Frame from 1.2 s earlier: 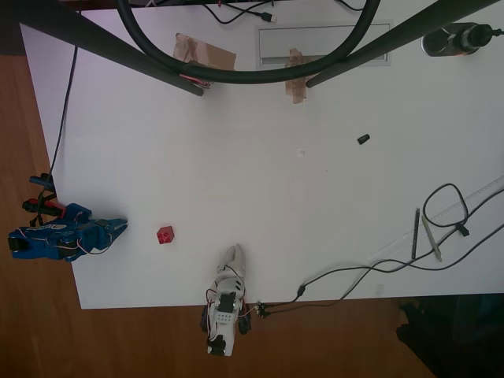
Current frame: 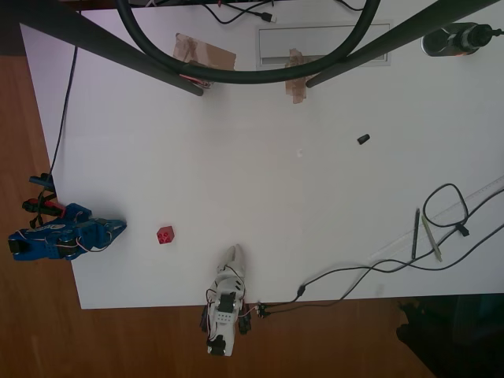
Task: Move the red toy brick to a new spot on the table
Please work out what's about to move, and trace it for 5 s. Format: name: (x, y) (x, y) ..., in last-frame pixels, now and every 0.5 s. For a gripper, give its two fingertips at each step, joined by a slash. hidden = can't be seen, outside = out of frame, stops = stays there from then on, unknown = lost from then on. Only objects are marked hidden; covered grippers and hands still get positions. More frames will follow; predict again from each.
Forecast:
red toy brick: (165, 235) (165, 235) (165, 235) (165, 235) (165, 235) (165, 235) (165, 237) (176, 234) (195, 230) (210, 226) (216, 220)
gripper: (129, 223)/(129, 223) (129, 223)/(129, 223) (130, 225)/(130, 225) (144, 235)/(145, 230) (160, 247)/(162, 225) (169, 247)/(172, 226) (171, 244)/(173, 235) (178, 245)/(180, 235) (203, 237)/(203, 227) (222, 233)/(223, 223) (226, 228)/(228, 218)

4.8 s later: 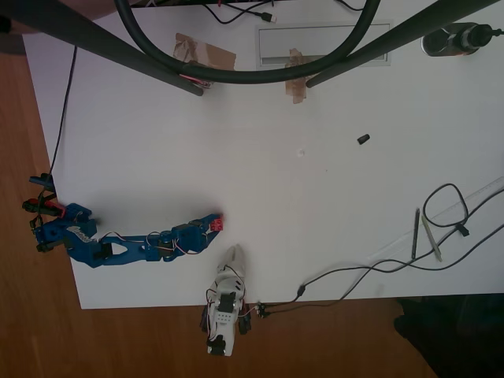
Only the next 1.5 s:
gripper: (226, 230)/(227, 220) (227, 230)/(230, 215) (222, 244)/(227, 228) (160, 258)/(164, 250)

